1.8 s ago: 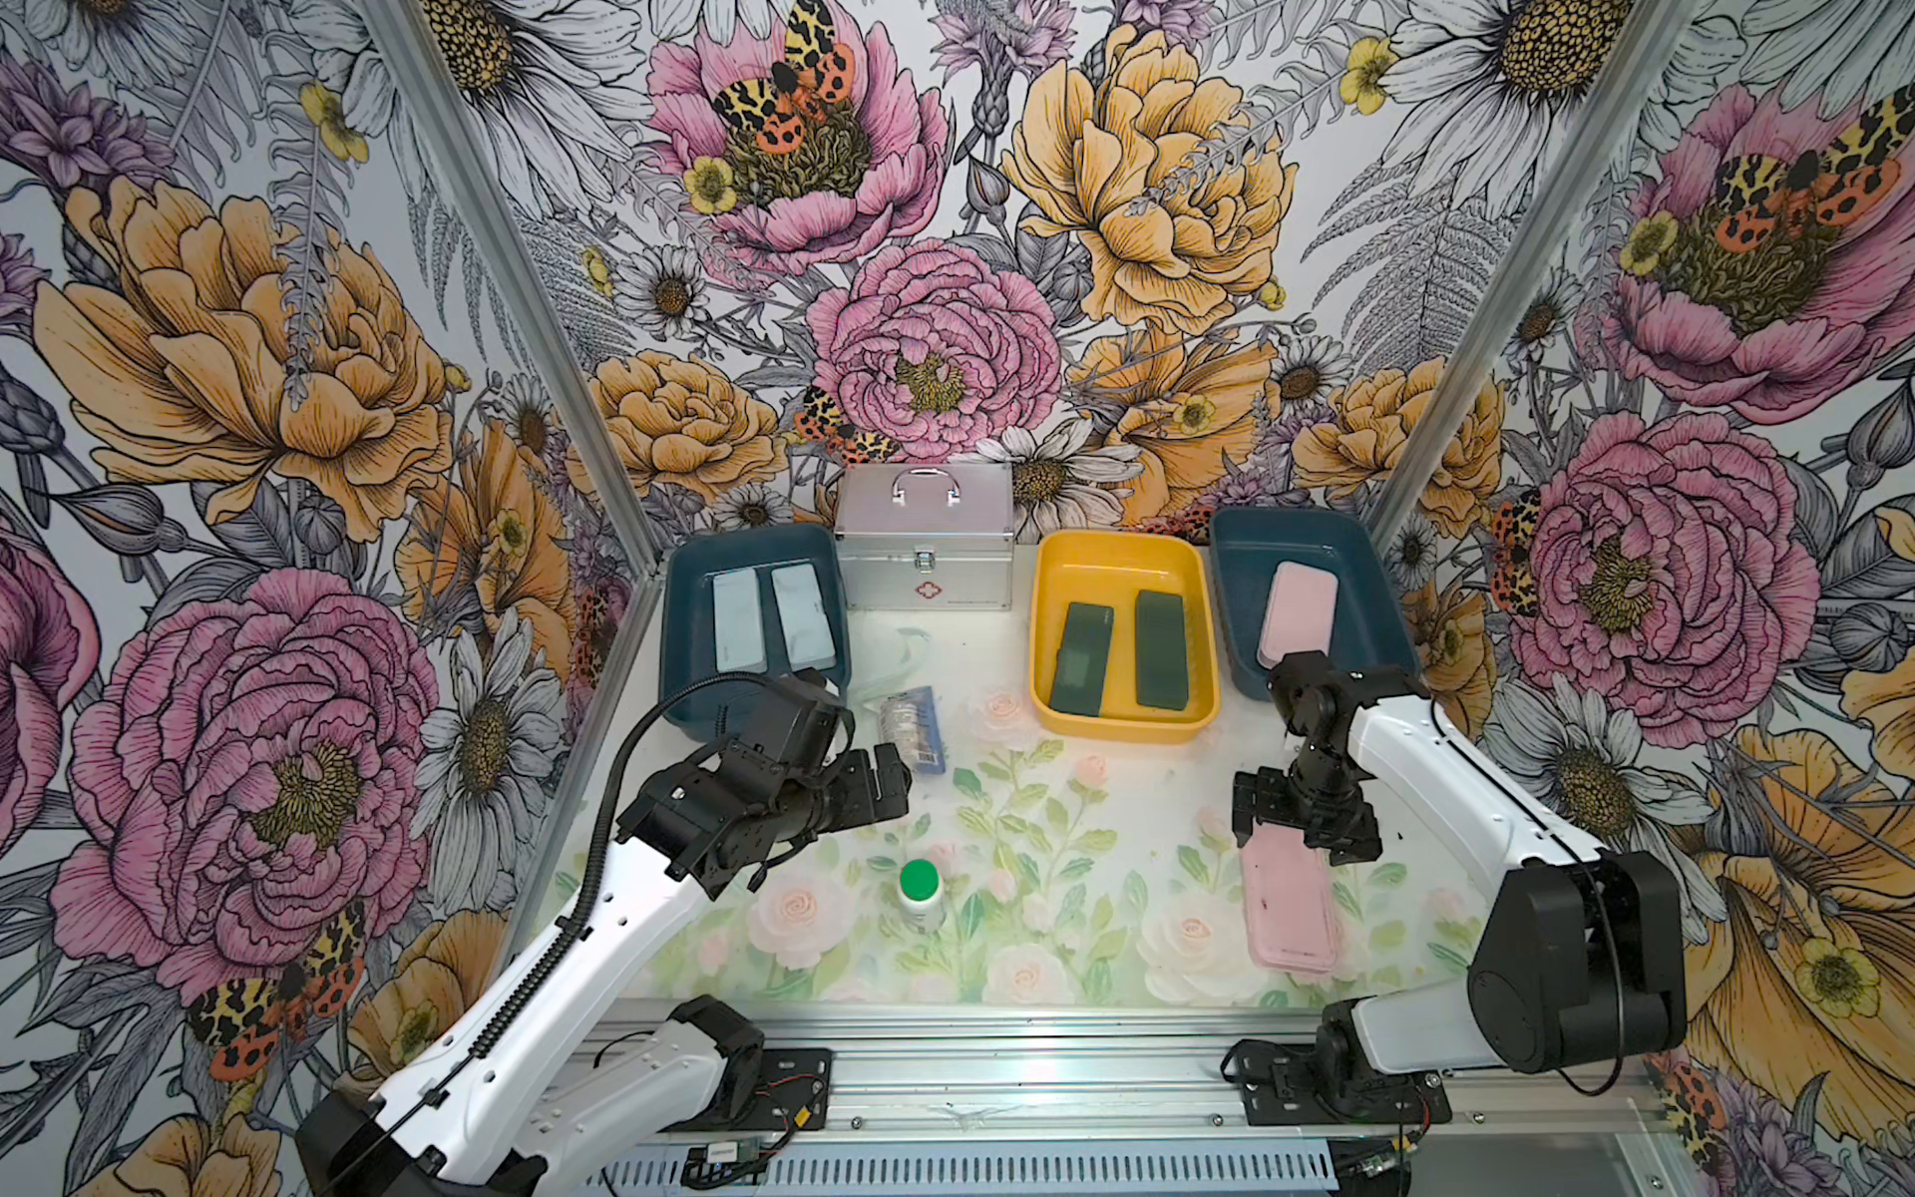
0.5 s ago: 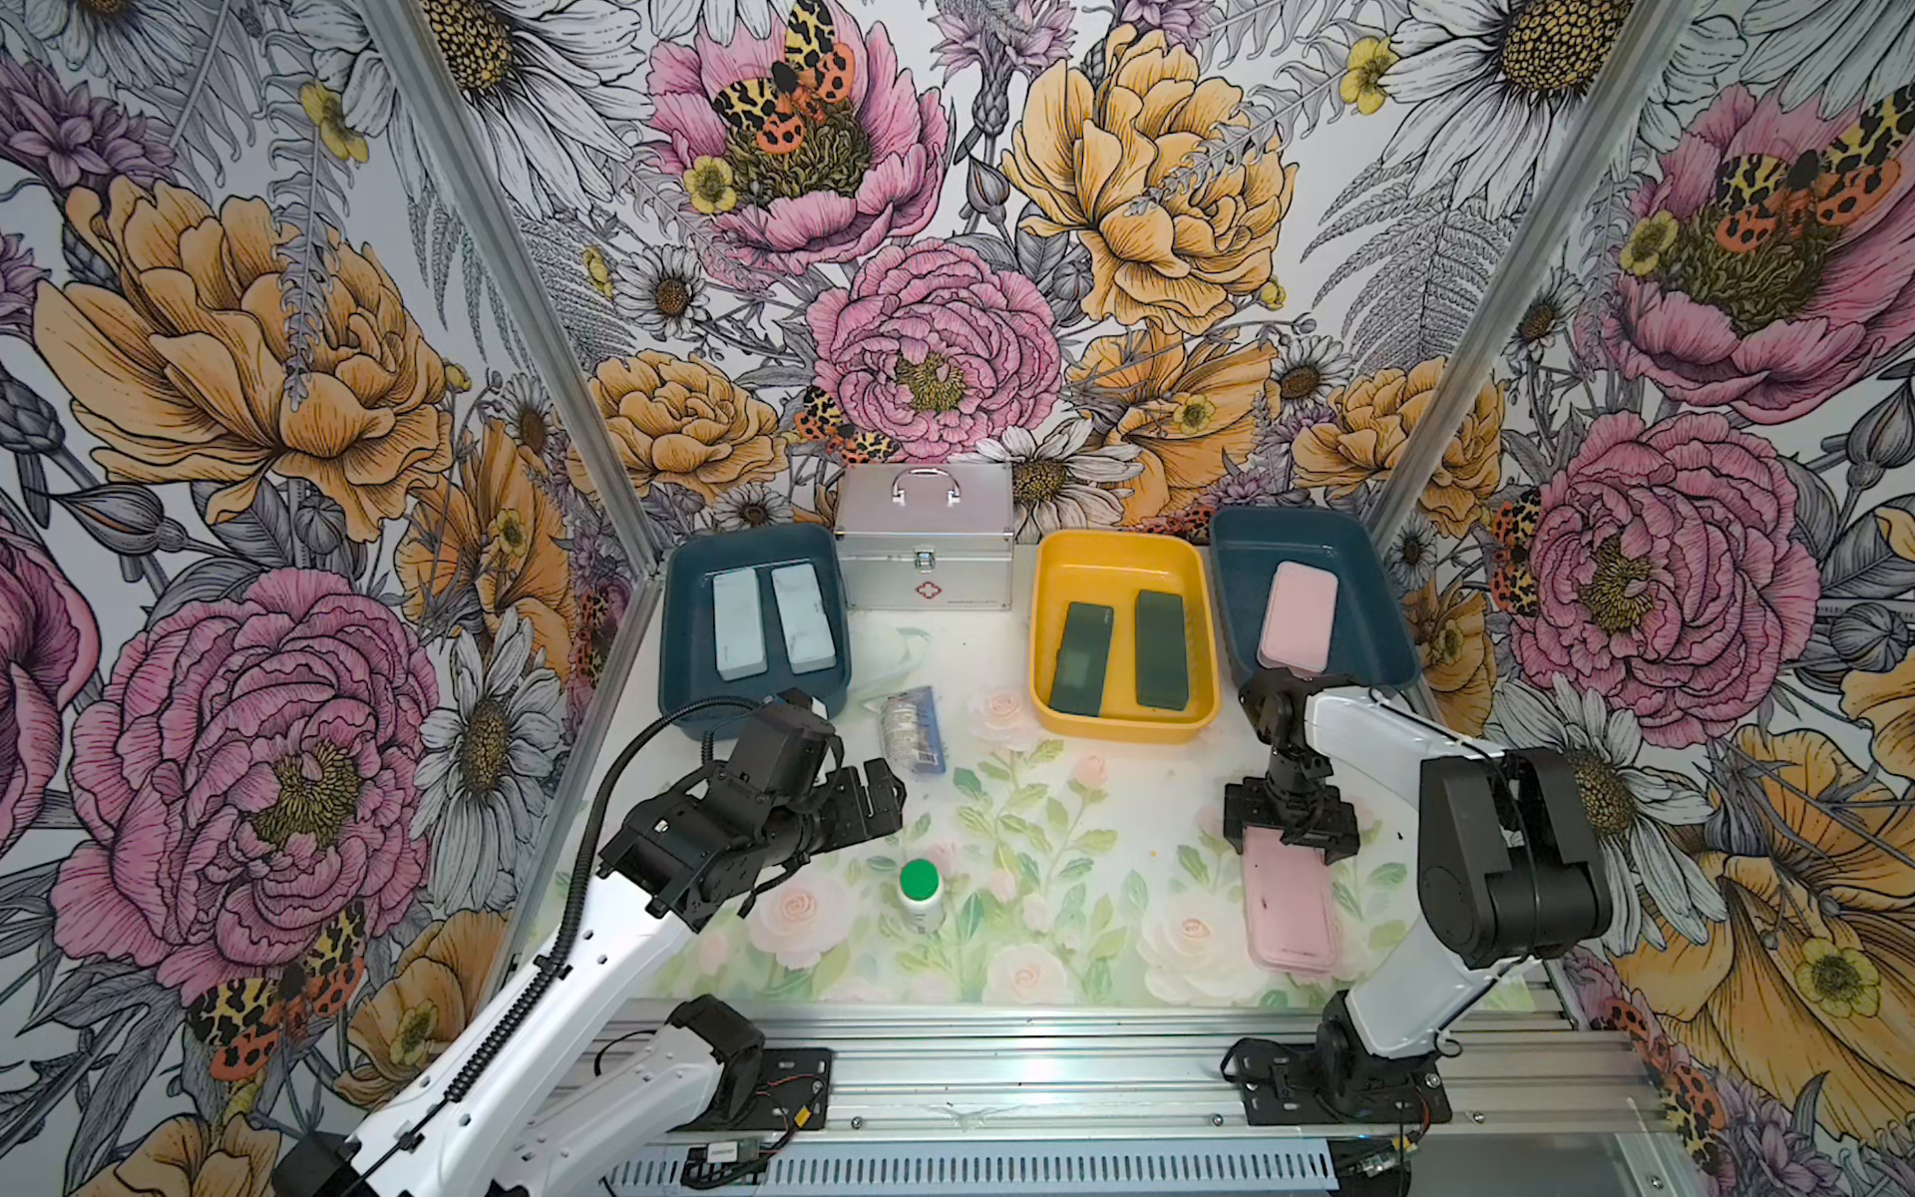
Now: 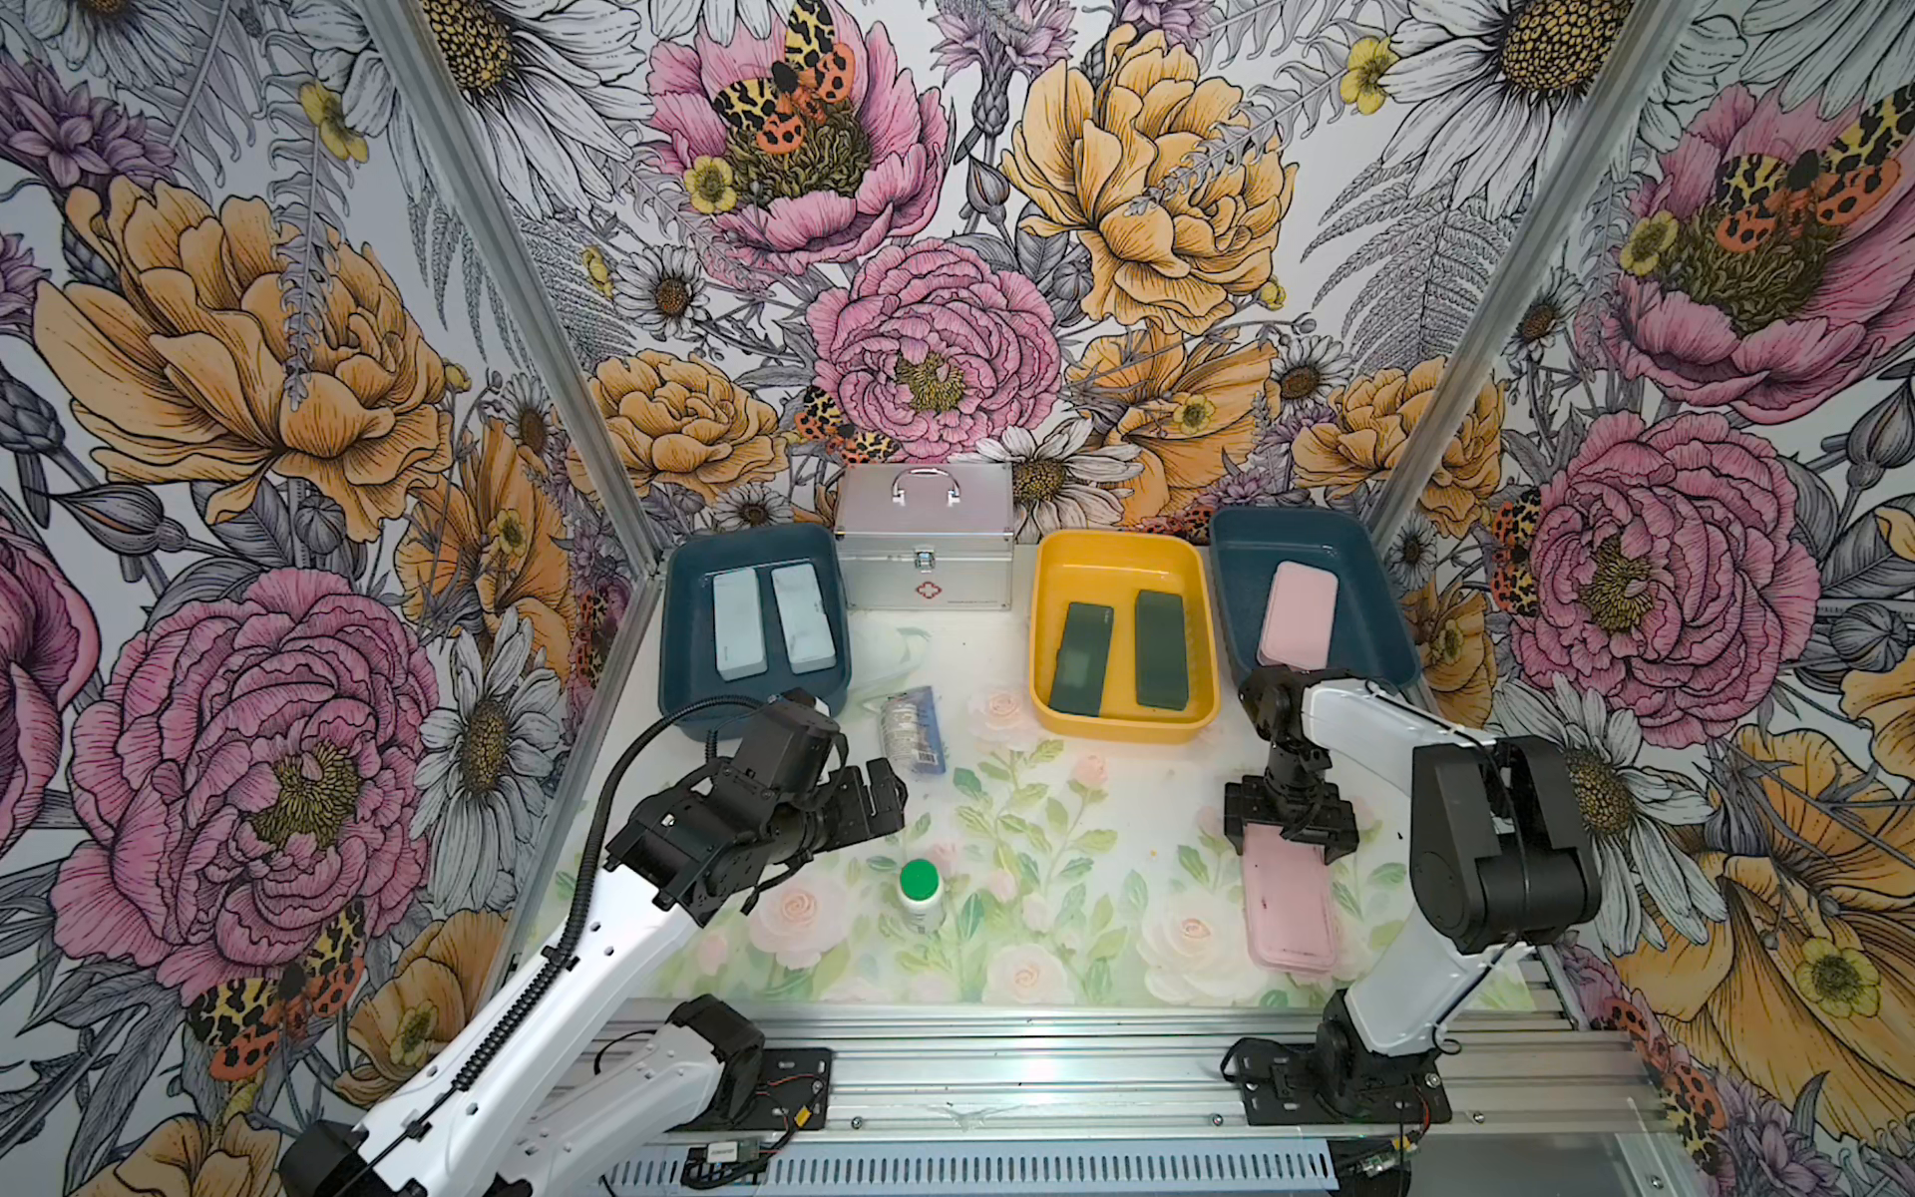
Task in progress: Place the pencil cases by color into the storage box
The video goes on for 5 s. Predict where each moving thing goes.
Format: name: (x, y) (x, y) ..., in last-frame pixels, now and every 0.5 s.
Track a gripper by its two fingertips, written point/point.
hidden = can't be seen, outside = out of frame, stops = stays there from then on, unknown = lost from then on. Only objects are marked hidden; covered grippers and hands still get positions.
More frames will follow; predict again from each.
pink pencil case: (1290, 898) (1284, 895) (1248, 844) (1261, 823) (1275, 802) (1272, 808) (1270, 814) (1275, 732) (1285, 622) (1296, 616) (1296, 594)
left gripper: (901, 826)/(889, 763) (901, 826)/(889, 763) (898, 817)/(886, 754) (898, 800)/(886, 739) (898, 784)/(886, 724) (916, 748)/(904, 691) (935, 712)/(923, 657) (949, 682)/(937, 629) (957, 655)/(944, 604) (968, 621)/(953, 570) (997, 592)/(983, 542)
right gripper: (1233, 841)/(1328, 859) (1236, 841)/(1328, 859) (1215, 787)/(1302, 814) (1230, 754)/(1302, 778) (1245, 721)/(1302, 742) (1251, 746)/(1300, 761) (1257, 771)/(1299, 780) (1274, 700)/(1309, 709) (1296, 591)/(1326, 604) (1316, 579)/(1339, 598) (1319, 569)/(1338, 591)

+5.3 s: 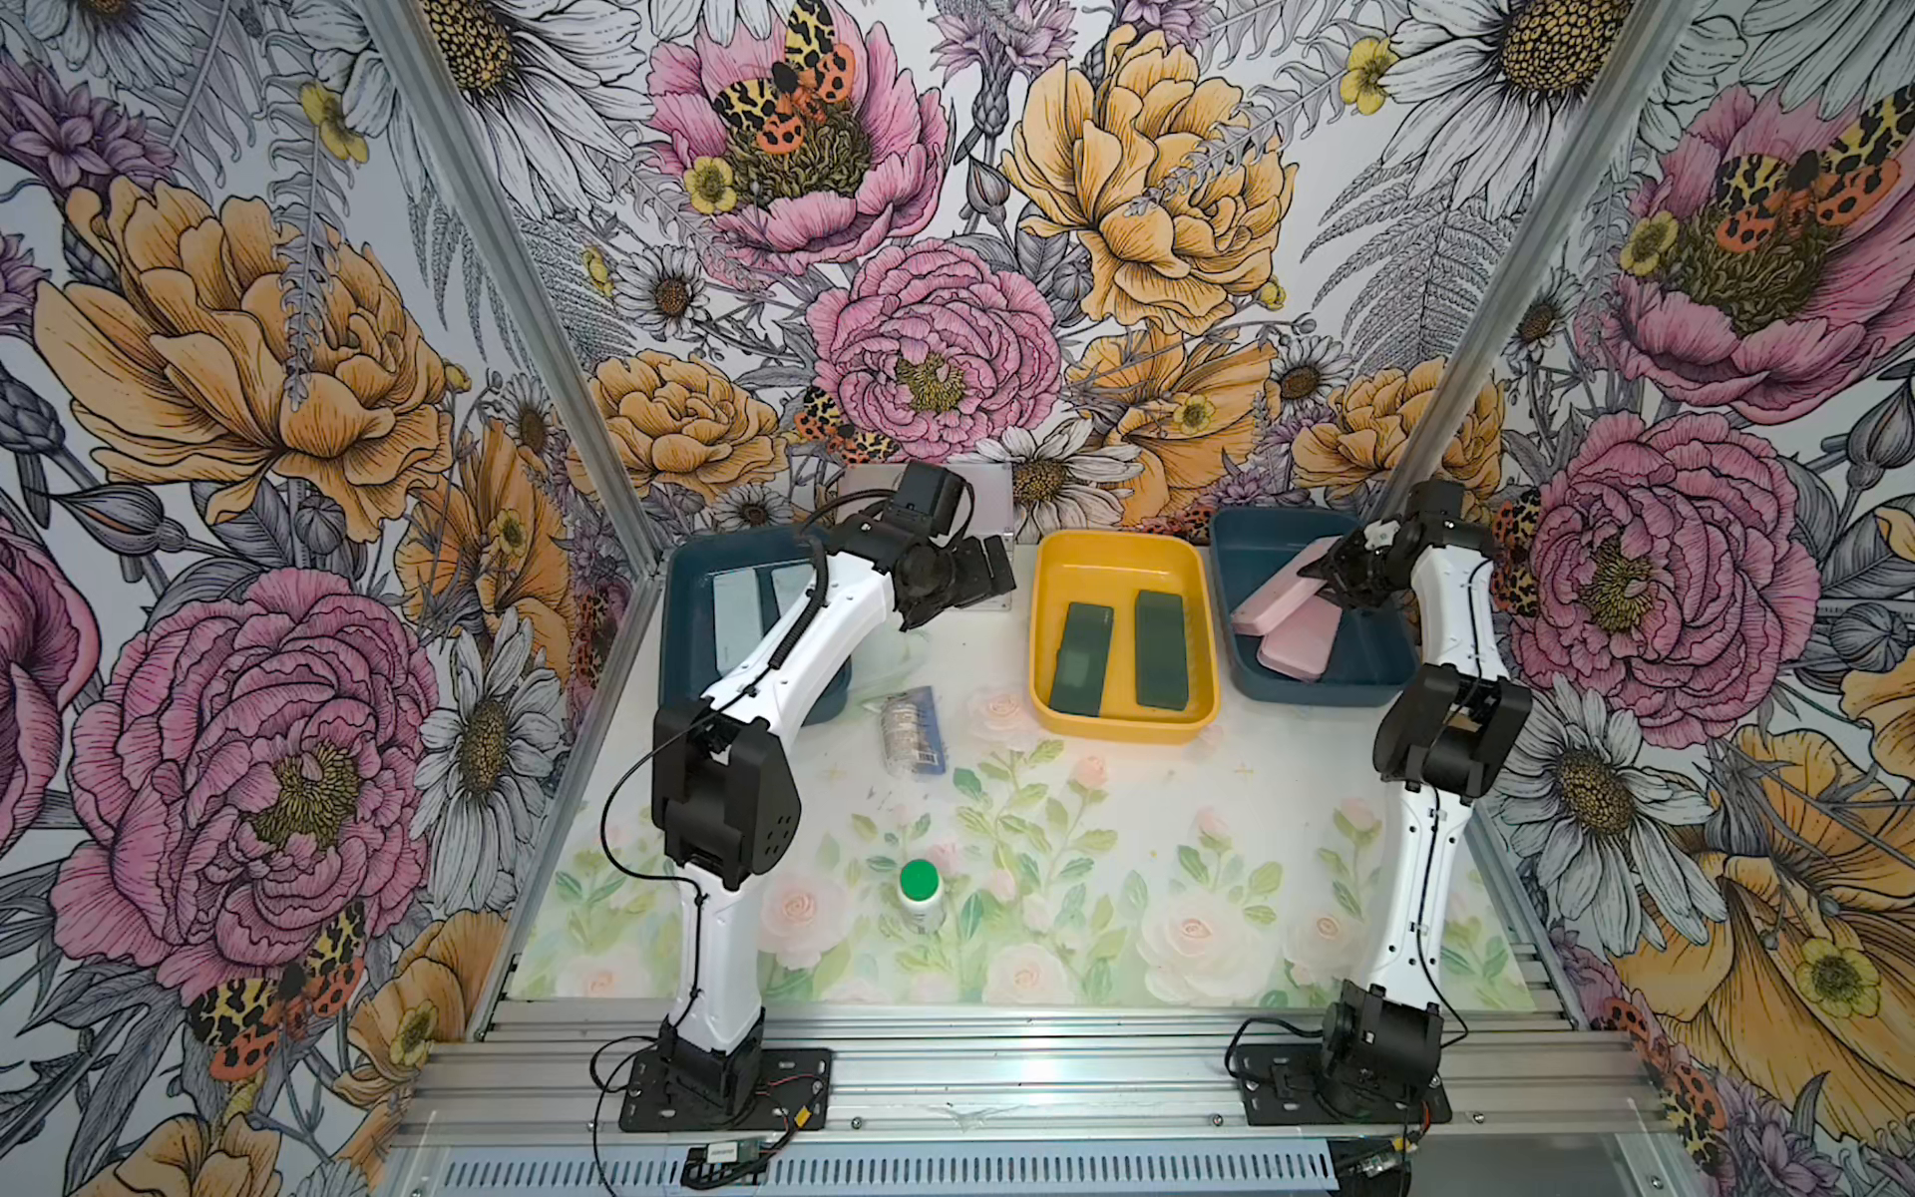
left gripper: (1011, 587)/(999, 539) (1013, 588)/(1001, 541) (986, 590)/(974, 541) (917, 592)/(905, 539) (817, 645)/(805, 592) (802, 732)/(790, 678) (792, 789)/(774, 734) (791, 788)/(768, 732) (806, 767)/(791, 714) (808, 746)/(795, 695) (808, 742)/(796, 691)
right gripper: (1305, 569)/(1326, 593) (1314, 567)/(1346, 611) (1304, 564)/(1347, 618) (1264, 561)/(1317, 606) (1211, 608)/(1263, 639) (1224, 673)/(1254, 706) (1242, 710)/(1254, 763) (1239, 722)/(1242, 779) (1229, 711)/(1231, 768) (1235, 695)/(1232, 751) (1236, 691)/(1233, 748)

